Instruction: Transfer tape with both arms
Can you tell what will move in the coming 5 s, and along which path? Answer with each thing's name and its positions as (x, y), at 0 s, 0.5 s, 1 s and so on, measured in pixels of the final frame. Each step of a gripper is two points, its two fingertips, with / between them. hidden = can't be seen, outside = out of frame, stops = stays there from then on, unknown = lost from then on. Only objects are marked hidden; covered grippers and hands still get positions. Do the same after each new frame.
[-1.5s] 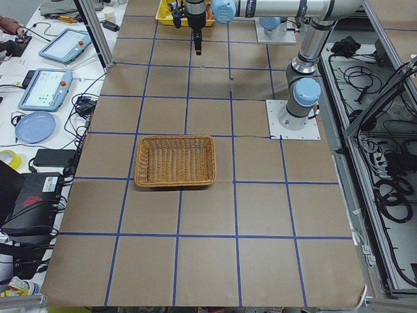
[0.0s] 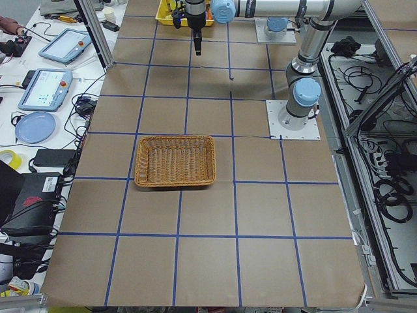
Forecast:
yellow tape roll: (175, 2) (172, 22) (170, 42) (168, 59) stops
right gripper: (198, 56)/(198, 50) (198, 56)/(198, 50) (198, 56)/(198, 50) (198, 56)/(198, 50) (198, 56)/(198, 50) (196, 56)/(196, 50) (194, 56)/(194, 50) (192, 55)/(192, 49) (184, 53)/(184, 48) (173, 53)/(173, 48) (171, 59)/(170, 54)

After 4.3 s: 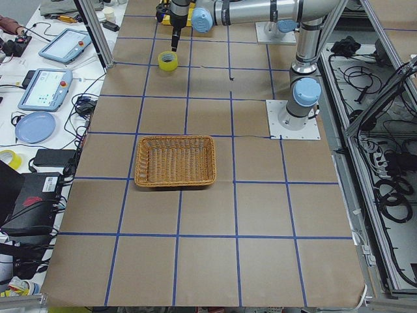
yellow tape roll: (168, 61) (168, 61) (168, 61) (168, 61) (168, 61) (168, 61) (167, 63) (167, 72) (170, 99) (173, 126) (186, 154)
right gripper: (174, 52)/(174, 46) (172, 57)/(171, 52) (170, 62)/(168, 57) (166, 67)/(164, 61) (164, 70)/(162, 64) (165, 73)/(163, 67) (163, 71)/(162, 67) (163, 78)/(161, 75) (164, 106)/(162, 104) (166, 136)/(164, 133) (178, 166)/(177, 162)

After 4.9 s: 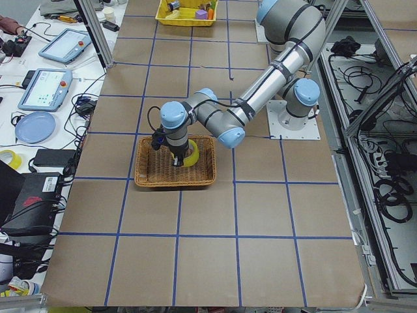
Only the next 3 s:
yellow tape roll: (186, 153) (185, 158) (184, 163) stops
right gripper: (179, 166)/(177, 163) (174, 166)/(175, 160) (169, 166)/(172, 157) (168, 135)/(169, 127) (174, 109)/(175, 102) (181, 83)/(182, 77) (189, 57)/(189, 51)

